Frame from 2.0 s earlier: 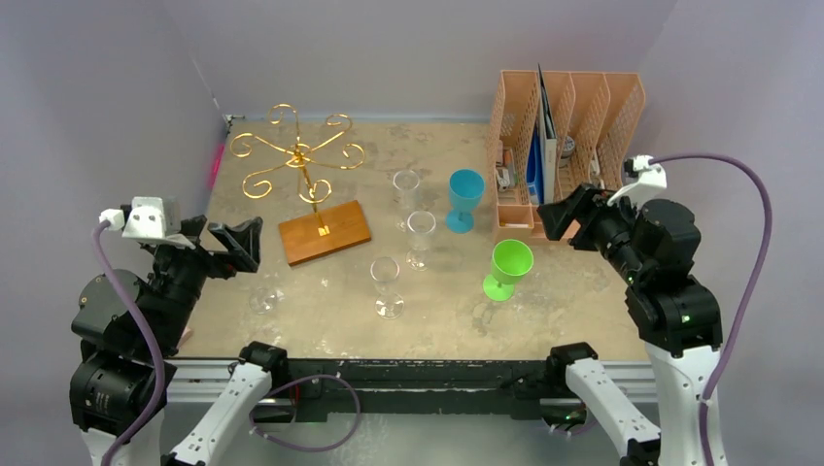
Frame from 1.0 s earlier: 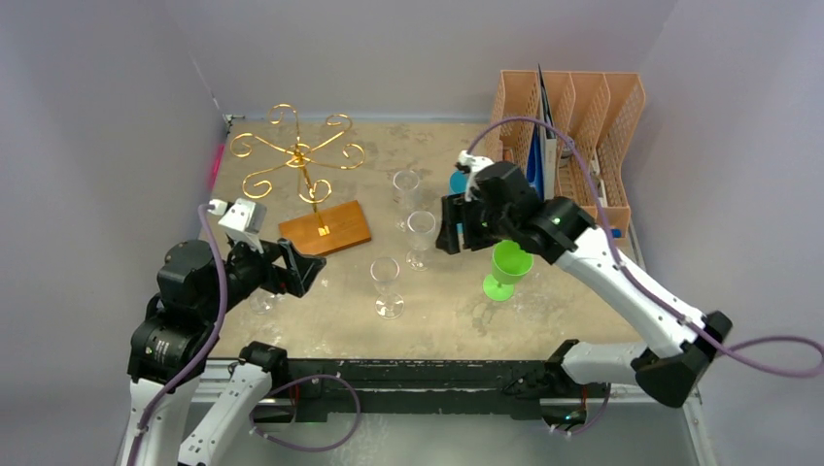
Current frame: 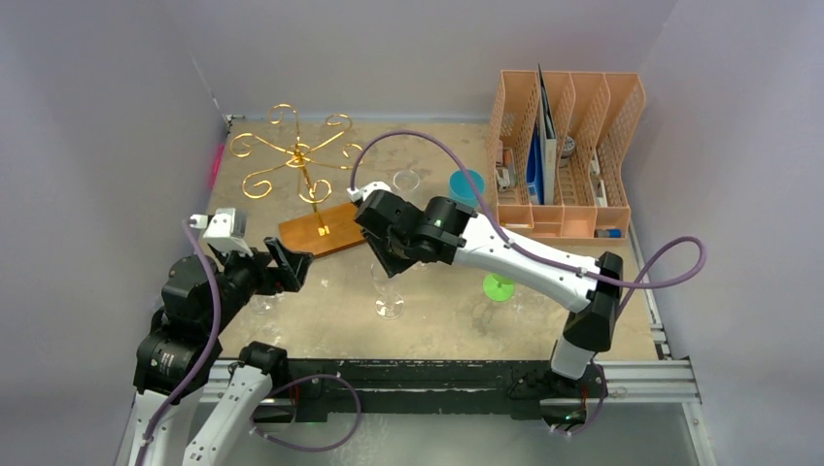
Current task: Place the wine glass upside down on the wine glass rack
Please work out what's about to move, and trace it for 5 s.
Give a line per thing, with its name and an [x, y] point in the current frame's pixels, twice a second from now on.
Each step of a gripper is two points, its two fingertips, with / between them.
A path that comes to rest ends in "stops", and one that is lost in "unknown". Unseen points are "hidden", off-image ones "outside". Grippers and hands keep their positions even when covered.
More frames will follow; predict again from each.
clear wine glass: [386, 284] [384, 282] [380, 267] [351, 254] [344, 256] [338, 256] [334, 257] [320, 266] [306, 270] [317, 261] [323, 255]
robot's left gripper: [276, 253]/[311, 253] [275, 256]/[310, 254] [268, 273]/[297, 255] [296, 280]/[310, 251] [322, 265]/[325, 240] [325, 255]/[325, 241] [322, 246]/[322, 243] [303, 251]/[303, 248] [299, 241]/[301, 240] [340, 247]/[342, 250] [333, 241]/[336, 243]
robot's right gripper: [388, 265]/[398, 258] [393, 262]/[393, 262] [401, 250]/[401, 250] [382, 239]/[382, 239] [373, 240]/[373, 240] [370, 242]/[370, 242] [365, 248]/[368, 242] [394, 272]/[405, 248] [409, 261]/[425, 236] [401, 249]/[421, 230] [399, 238]/[424, 220]

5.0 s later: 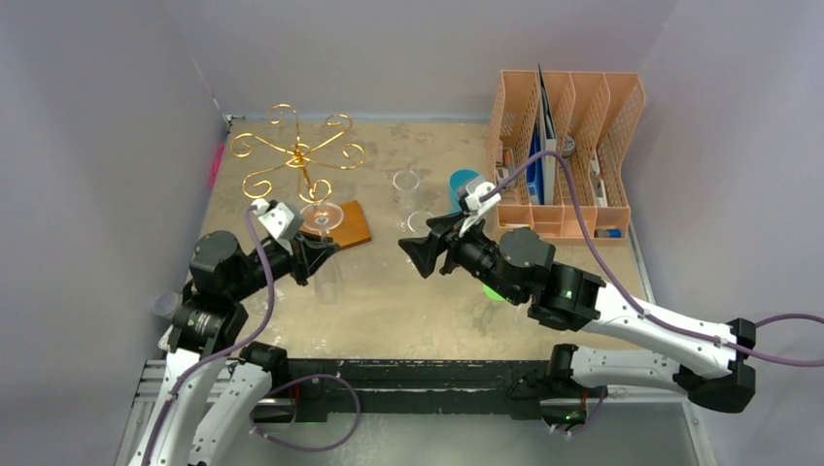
clear wine glass: [324, 256] [304, 242] [295, 232] [293, 225] [290, 219] [291, 220] [293, 218] [295, 216] [293, 217] [296, 213] [294, 209]
robot's left gripper: [336, 241]/[338, 244] [296, 228]/[300, 229] [307, 216]/[310, 217] [292, 202]/[295, 202] [289, 201]/[293, 202] [291, 202]/[294, 202] [285, 200]/[289, 200] [291, 198]/[294, 198] [287, 201]/[291, 202] [296, 197]/[299, 198] [297, 198]/[306, 199]
robot's right gripper: [400, 239]/[425, 221] [366, 236]/[394, 225] [346, 221]/[369, 221] [350, 174]/[372, 182] [350, 154]/[357, 158] [355, 147]/[355, 147] [373, 142]/[373, 142] [370, 139]/[372, 140] [359, 132]/[371, 139] [355, 125]/[378, 137] [383, 112]/[410, 117]

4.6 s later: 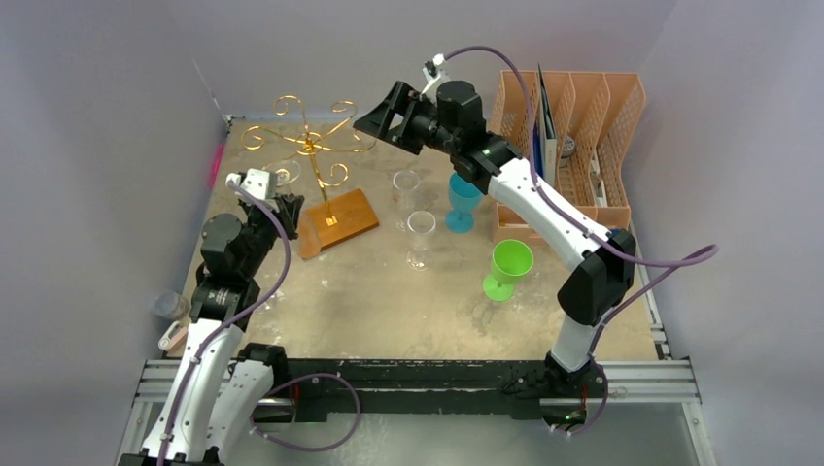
green plastic goblet: [509, 268] [509, 268] [509, 268] [509, 268] [509, 268] [508, 268] [505, 270] [503, 256] [488, 215] [418, 226] [374, 248]
robot's left gripper: [298, 196]/[301, 196] [295, 201]/[308, 203] [274, 218]/[300, 220] [236, 235]/[272, 235] [260, 246]/[293, 249] [281, 241]/[311, 249] [290, 236]/[317, 240] [281, 259]/[305, 246] [294, 270]/[313, 250] [317, 244]/[324, 219] [328, 256]/[331, 226]
robot's right gripper: [357, 124]/[381, 134] [389, 113]/[415, 117] [420, 159]/[448, 157] [459, 205]/[491, 201] [507, 233]/[542, 231] [524, 266]/[539, 265] [526, 265]/[526, 265] [527, 255]/[527, 255] [519, 209]/[519, 209] [465, 185]/[465, 185] [400, 223]/[400, 223]

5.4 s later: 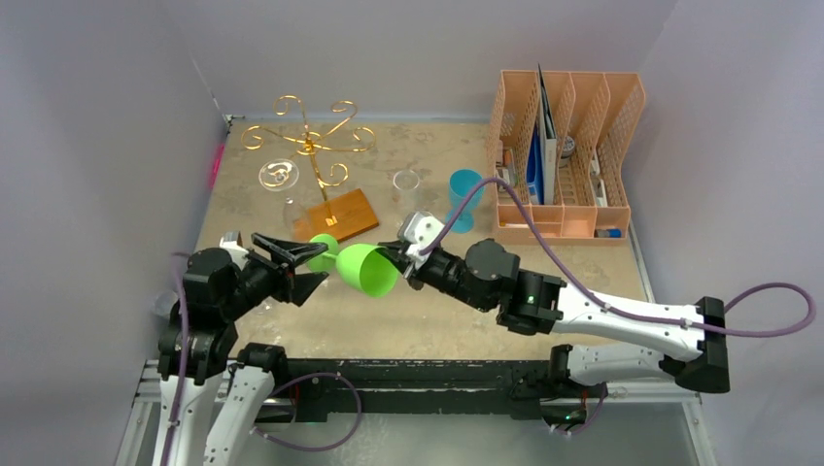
green plastic goblet: [357, 265] [346, 270] [341, 277] [338, 276] [336, 276] [335, 272] [327, 286] [326, 280] [329, 257] [330, 254] [338, 244]
robot's left gripper: [326, 270]/[325, 245] [319, 281]/[315, 260] [320, 269]/[319, 254] [324, 264]/[323, 259] [322, 261]/[321, 257] [316, 250]/[316, 246] [314, 254]/[316, 254] [328, 257]/[331, 261] [335, 238]/[337, 242] stops
robot's right gripper: [377, 245]/[377, 245] [365, 252]/[365, 252] [357, 258]/[357, 258] [353, 257]/[353, 257] [351, 258]/[352, 256] [386, 298]/[397, 258] [376, 302]/[395, 266] [368, 245]/[395, 232] [340, 238]/[364, 236] [335, 228]/[346, 230] [333, 224]/[333, 224]

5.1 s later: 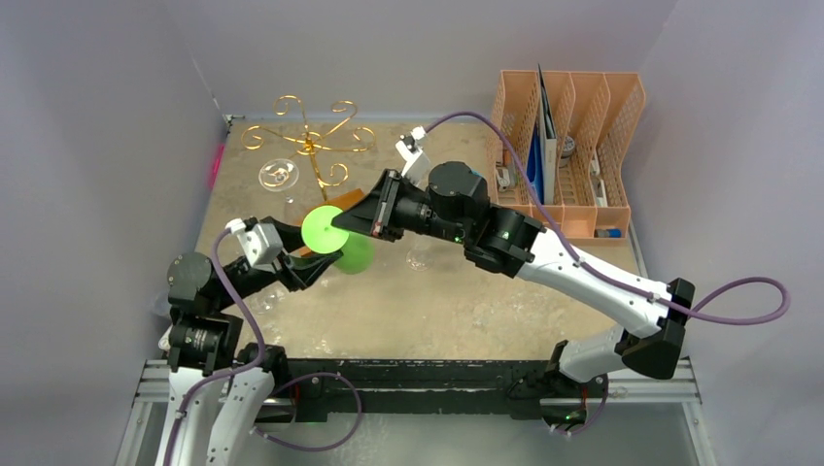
green plastic goblet: [340, 241] [368, 202] [394, 146] [382, 90] [357, 90] [332, 92] [318, 98] [320, 110] [324, 118] [331, 125] [342, 128]
robot's left gripper: [331, 231]/[341, 249] [295, 229]/[320, 246] [270, 233]/[298, 242] [239, 209]/[271, 211] [229, 184]/[261, 182] [236, 184]/[267, 181] [237, 186]/[267, 183] [234, 188]/[263, 183] [236, 188]/[265, 182] [258, 191]/[285, 181] [252, 191]/[279, 181]
robot's right gripper: [335, 219]/[335, 219] [362, 181]/[362, 181] [396, 121]/[396, 121] [373, 75]/[373, 75] [332, 48]/[332, 48] [315, 64]/[315, 64] [310, 89]/[310, 89] [319, 86]/[319, 86] [317, 102]/[317, 102] [327, 105]/[327, 105] [339, 104]/[339, 104]

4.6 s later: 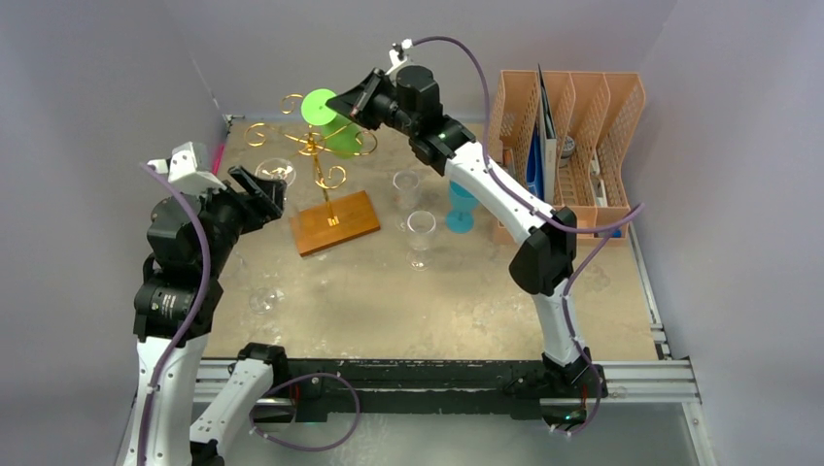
green plastic goblet: [332, 124] [345, 130] [360, 125] [360, 122] [367, 125] [363, 131] [354, 137] stops
robot's left gripper: [255, 191]/[283, 181] [251, 192]/[279, 181] [248, 192]/[275, 182] [242, 195]/[270, 185] [240, 199]/[268, 188] [236, 201]/[265, 190] [234, 203]/[263, 192] [224, 203]/[255, 194] [223, 209]/[259, 203] [231, 219]/[268, 216] [232, 223]/[265, 216]
robot's right gripper: [330, 102]/[330, 102] [341, 106]/[341, 106] [364, 101]/[364, 101] [361, 95]/[361, 95] [361, 84]/[367, 93] [361, 88]/[365, 94] [359, 89]/[367, 100] [361, 80]/[380, 98] [420, 107]/[444, 116] [426, 201]/[446, 197] [426, 218]/[434, 217]

